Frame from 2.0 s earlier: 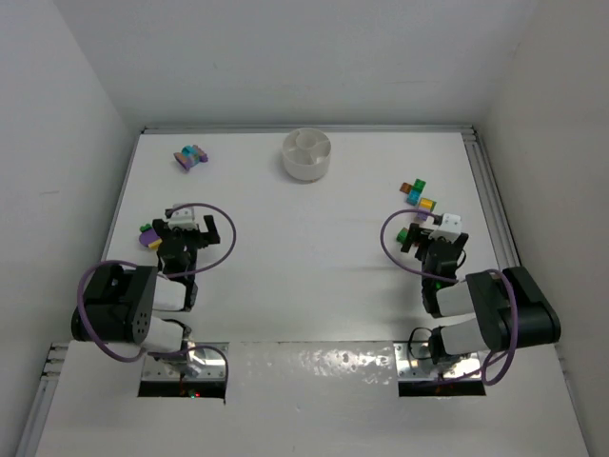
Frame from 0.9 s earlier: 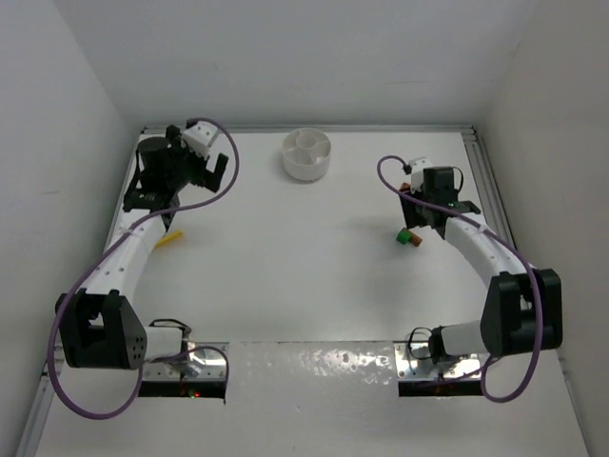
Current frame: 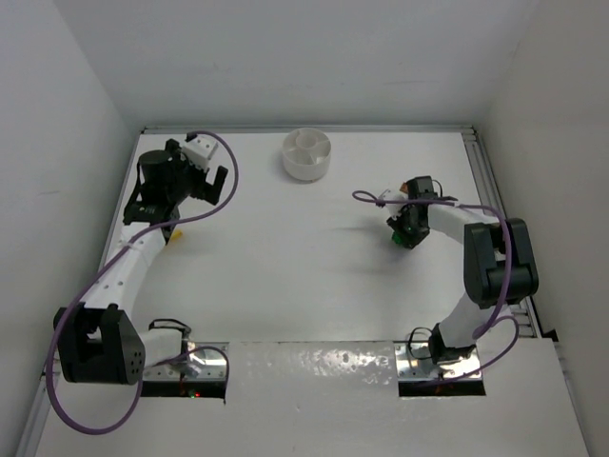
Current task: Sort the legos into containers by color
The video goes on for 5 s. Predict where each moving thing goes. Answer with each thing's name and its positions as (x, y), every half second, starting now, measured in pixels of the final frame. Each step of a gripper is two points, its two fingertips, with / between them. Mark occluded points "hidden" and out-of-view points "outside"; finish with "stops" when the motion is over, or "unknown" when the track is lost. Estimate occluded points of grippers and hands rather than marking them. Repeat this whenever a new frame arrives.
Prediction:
green lego brick: (400, 237) (342, 216) (303, 202) (298, 205) hidden hidden (296, 213) (287, 188) (291, 157) (296, 144) (296, 150)
brown lego brick: hidden hidden hidden hidden hidden hidden hidden (353, 205) (346, 190) stops
robot's left gripper: (191, 162)/(222, 179) (237, 181)/(257, 201) (286, 193)/(297, 218) (291, 197)/(299, 216) (291, 206)/(294, 222) (292, 204)/(296, 219) (293, 205)/(296, 215) (282, 189)/(287, 197) (286, 149)/(293, 151) (293, 145)/(299, 148) (292, 152)/(299, 155)
robot's right gripper: (407, 245)/(410, 242) (350, 223)/(352, 222) (303, 214)/(305, 214) (297, 217)/(299, 216) (297, 220)/(299, 220) (299, 222)/(300, 221) (300, 220)/(302, 219) (348, 216)/(350, 216) (344, 199)/(346, 199) stops

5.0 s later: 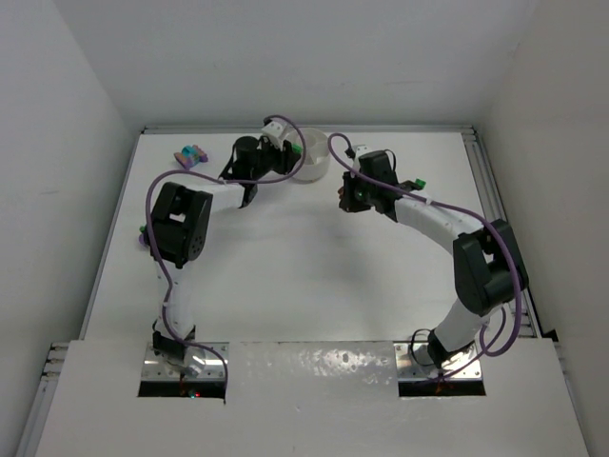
brown lego brick: (343, 192) (344, 194) (344, 192) (328, 192) (329, 165) (341, 106) hidden (319, 155) stops
robot's left gripper: (292, 150)/(299, 154) (293, 152)/(299, 156) (289, 148)/(304, 157) (312, 167)/(310, 188) (323, 193)/(318, 211) (253, 147)/(275, 163) (210, 161)/(238, 166) (207, 163)/(235, 167) (208, 162)/(236, 166) (209, 160)/(237, 165) (214, 159)/(242, 165)
robot's right gripper: (343, 203)/(345, 203) (345, 206)/(347, 206) (347, 204)/(349, 203) (332, 201)/(333, 199) (325, 199)/(326, 197) (335, 115)/(337, 116) (324, 138)/(326, 139) (324, 148)/(326, 149) (319, 143)/(329, 148) (355, 136)/(373, 141) (409, 182)/(433, 192)

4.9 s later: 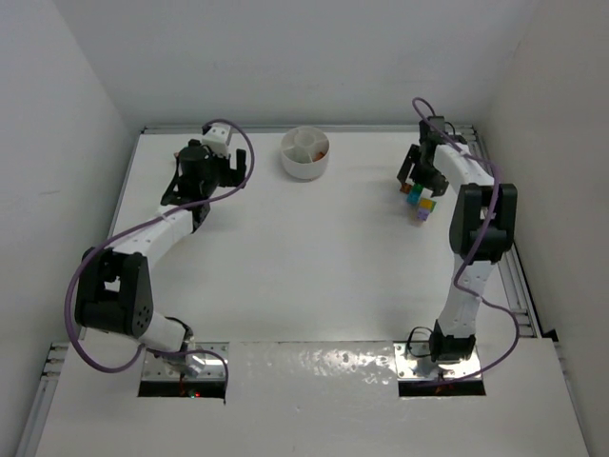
green lego brick: (419, 186) (419, 186) (418, 187) hidden hidden (305, 193) (304, 185) hidden hidden hidden hidden
teal lego brick: (413, 196) (413, 196) (413, 196) (413, 197) (360, 196) (312, 198) (299, 190) (297, 179) (316, 176) (363, 171) hidden
brown lego brick: (406, 188) (406, 188) (405, 188) (404, 188) (352, 197) (306, 206) (291, 199) hidden (286, 166) (323, 138) hidden
robot's left gripper: (214, 159)/(242, 165) (214, 159)/(242, 165) (214, 159)/(242, 165) (214, 159)/(242, 165) (243, 157)/(264, 175) (286, 171)/(291, 197) (286, 181)/(291, 206) (288, 187)/(291, 189) (283, 176)/(284, 177) (327, 144)/(328, 146) (323, 144)/(325, 145)
robot's right gripper: (409, 184)/(434, 194) (410, 182)/(430, 191) (410, 187)/(423, 193) (412, 195)/(421, 198) (387, 196)/(395, 194) (307, 208)/(310, 200) (303, 198)/(307, 191) (300, 186)/(305, 179) (317, 187)/(324, 182) (366, 187)/(375, 186) (374, 200)/(382, 198)

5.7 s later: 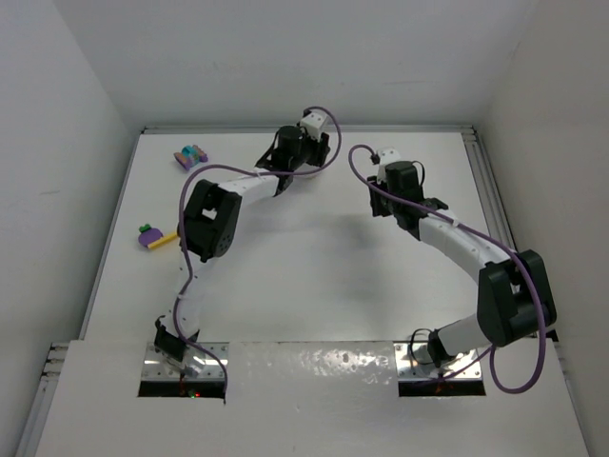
teal lego brick: hidden (349, 196) (328, 199) (325, 196) (328, 201) stops
robot's left gripper: (317, 142)/(327, 147) (319, 123)/(324, 147) (321, 179)/(316, 204) (324, 187)/(320, 209) (327, 188)/(324, 202) (326, 192)/(324, 201) (326, 191)/(325, 198) (326, 189)/(325, 196) (329, 180)/(323, 206) (338, 193)/(335, 203) (337, 181)/(336, 188)
robot's right gripper: (374, 201)/(383, 199) (353, 204)/(360, 198) (330, 204)/(336, 197) (325, 206)/(329, 199) (326, 207)/(330, 200) (325, 207)/(329, 199) (333, 214)/(345, 200) (331, 202)/(335, 196) (334, 208)/(339, 201) (333, 210)/(338, 203) (334, 214)/(339, 207)

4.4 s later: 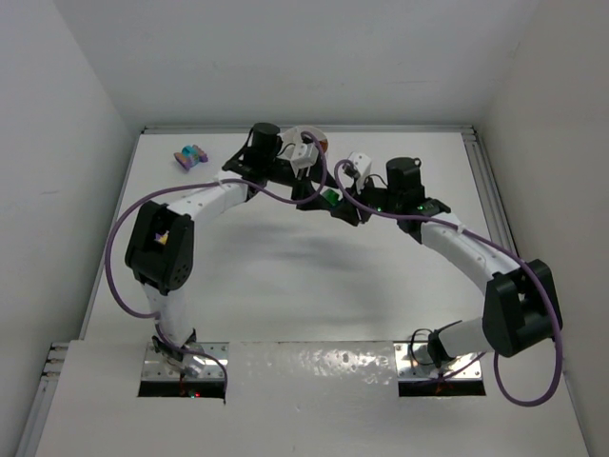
green lego brick: (331, 196) (330, 191) (321, 145) hidden hidden hidden (297, 157) stops
teal lego brick: (329, 202) (328, 203) (336, 208) (338, 201) (338, 199) (338, 195) (333, 164) (324, 111) (312, 94) (288, 113) (301, 121)
robot's left gripper: (338, 189)/(334, 206) (337, 189)/(336, 197) (325, 141)/(327, 149) (293, 138)/(299, 142) (293, 141)/(299, 146) (296, 139)/(309, 150) (301, 149)/(304, 174) (258, 144)/(274, 159) (250, 163)/(267, 175) (242, 164)/(259, 174) (239, 168)/(256, 177)
robot's right gripper: (333, 210)/(338, 203) (333, 209)/(337, 202) (340, 219)/(346, 215) (340, 210)/(346, 205) (341, 208)/(347, 203) (342, 208)/(348, 203) (338, 183)/(345, 180) (320, 96)/(327, 97) (310, 104)/(317, 104) (290, 121)/(297, 118) (302, 130)/(309, 127)

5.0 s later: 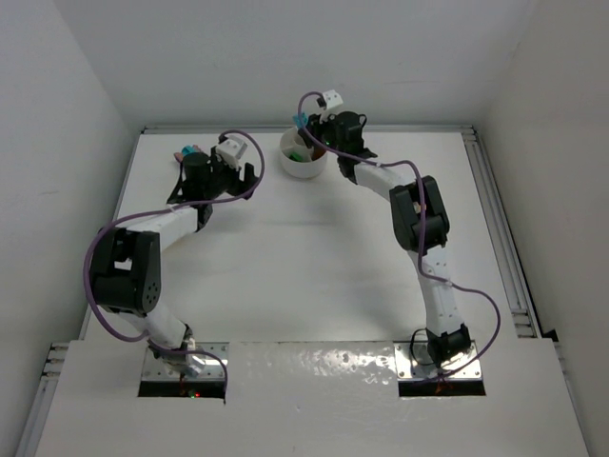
teal lego brick: (301, 121) (300, 125) (301, 126) (303, 139) stops
purple, yellow and green lego stack: (424, 212) (424, 212) (424, 212) (424, 212) (424, 212) (424, 212) (424, 212) (424, 212) (417, 211) (349, 205) (320, 197)
robot's left gripper: (239, 168)/(257, 177) (237, 168)/(255, 177) (237, 167)/(255, 176) (237, 166)/(255, 175) (235, 163)/(254, 172) (236, 161)/(255, 170) (233, 157)/(253, 167) (233, 157)/(253, 167) (235, 155)/(254, 166) (258, 149)/(276, 161) (286, 180)/(301, 190)
robot's right gripper: (302, 129)/(309, 127) (301, 133)/(308, 130) (302, 134)/(309, 132) (301, 131)/(311, 127) (313, 109)/(338, 102) (407, 203)/(438, 213) (410, 212)/(437, 218) (417, 211)/(431, 214) (418, 212)/(426, 213) (347, 209)/(354, 204) (310, 202)/(315, 195)

